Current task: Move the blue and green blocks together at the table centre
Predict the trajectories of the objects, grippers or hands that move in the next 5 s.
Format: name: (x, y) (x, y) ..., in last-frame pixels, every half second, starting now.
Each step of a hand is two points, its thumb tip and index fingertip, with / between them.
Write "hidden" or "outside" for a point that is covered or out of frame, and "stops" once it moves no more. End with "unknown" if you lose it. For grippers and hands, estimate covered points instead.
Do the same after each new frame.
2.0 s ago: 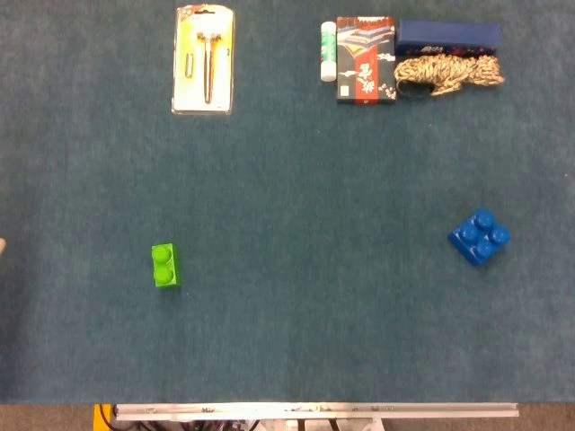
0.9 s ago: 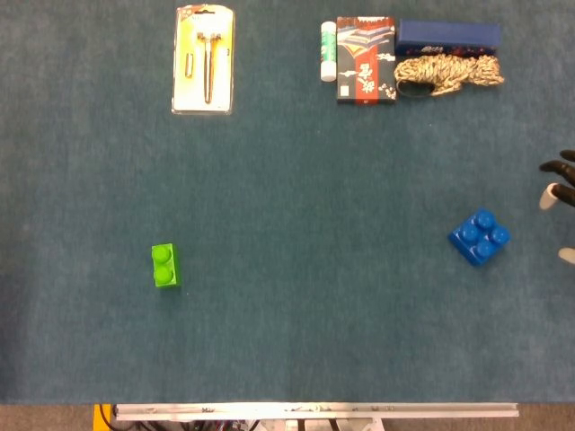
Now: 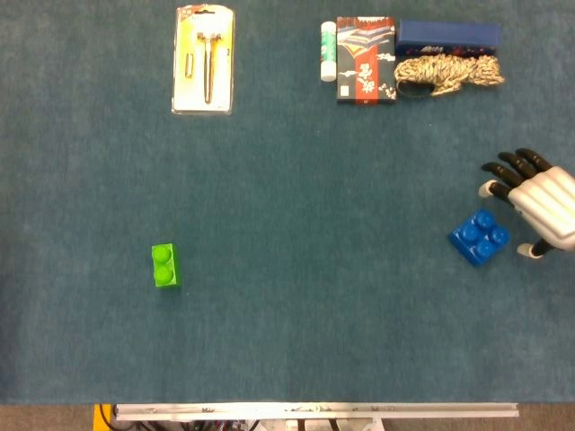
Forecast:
blue four-stud block: (479, 237) (479, 237) (479, 237) (474, 237) (460, 231) (436, 219) (400, 205) (362, 198) (337, 197) (325, 190) (328, 186)
right robot hand: (519, 248)/(482, 194) (509, 253)/(470, 202) (501, 251)/(470, 209) (495, 251)/(469, 209) (480, 246)/(458, 202) (454, 236)/(436, 191) (416, 224)/(402, 178) (375, 220)/(368, 173) (346, 220)/(348, 173) (330, 214)/(339, 167) (331, 209)/(343, 164)

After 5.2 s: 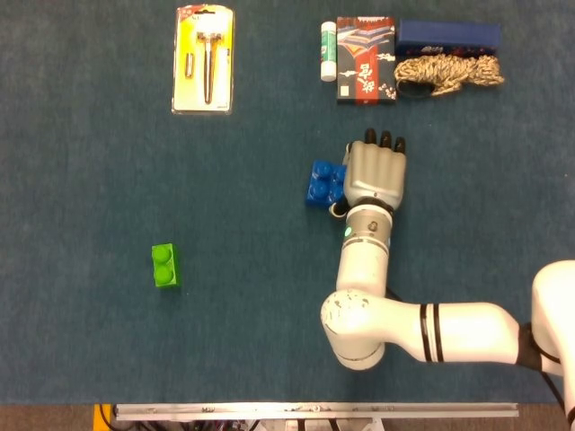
blue four-stud block: (329, 185) (321, 194) stops
left robot hand: outside outside outside outside outside outside (20, 258)/(14, 216) (51, 264)/(49, 219) (83, 279)/(87, 221) (122, 290)/(130, 217) (151, 293)/(164, 220)
right robot hand: (332, 207)/(345, 163) (324, 215)/(337, 169) (326, 216)/(339, 139) (358, 206)/(365, 120) (435, 201)/(424, 115) (505, 228)/(474, 148) (550, 245)/(517, 166) outside outside outside outside

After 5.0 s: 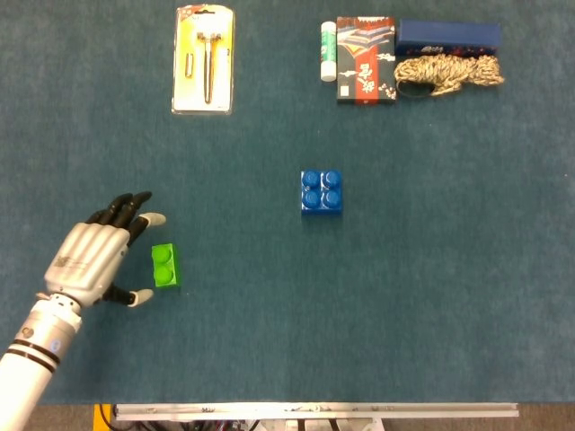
green two-stud block: (165, 265) (165, 265) (165, 265) (164, 263) (160, 260) (157, 259) (157, 259) (157, 260) (156, 262) (155, 261) (158, 237)
left robot hand: (151, 293)/(164, 220) (172, 299)/(189, 229) (171, 295)/(188, 225) (166, 289)/(180, 219) (156, 285)/(170, 217) (149, 287)/(165, 224) (142, 285)/(164, 224) (142, 283)/(161, 232) (144, 283)/(160, 238) (144, 282)/(159, 238) (146, 259)/(161, 214)

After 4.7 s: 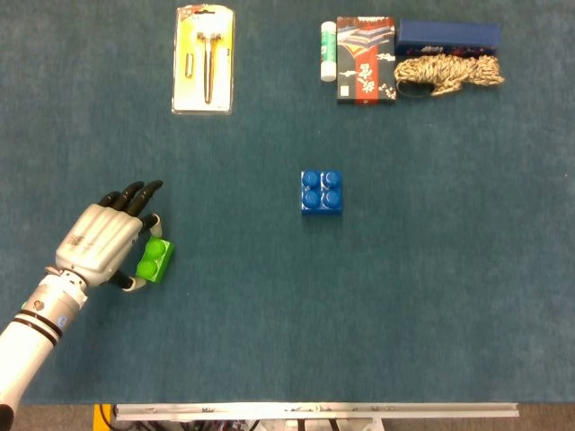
green two-stud block: (155, 260) (160, 223) (181, 199) (205, 181) (237, 178) (268, 177) (291, 178) (302, 183) (312, 188) (317, 190) (319, 188)
left robot hand: (144, 280)/(158, 236) (148, 245)/(164, 198) (171, 222)/(181, 174) (200, 204)/(203, 155) (235, 201)/(234, 152) (267, 199)/(263, 151) (290, 200)/(285, 152) (301, 206)/(295, 158) (311, 210)/(307, 163) (316, 212)/(312, 165) (318, 210)/(314, 163)

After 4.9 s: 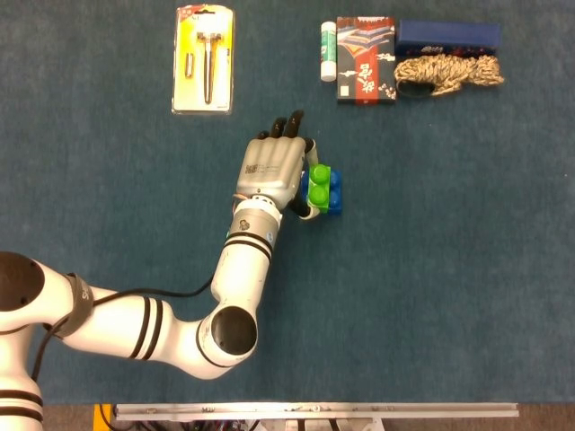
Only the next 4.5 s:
blue four-stud block: (322, 192) (322, 192) (322, 192) (323, 197) (324, 201) (325, 205) (324, 211) stops
green two-stud block: (319, 189) (318, 186) (308, 184) (312, 190) (314, 194) (316, 198) (316, 202) stops
left robot hand: (318, 210)/(314, 163) (318, 208)/(313, 162) (308, 207)/(304, 160) (312, 211)/(306, 165) (314, 216)/(309, 170) (315, 221)/(312, 175) (311, 223)/(311, 167) (287, 217)/(291, 128) (212, 207)/(220, 121) (125, 231)/(141, 149)

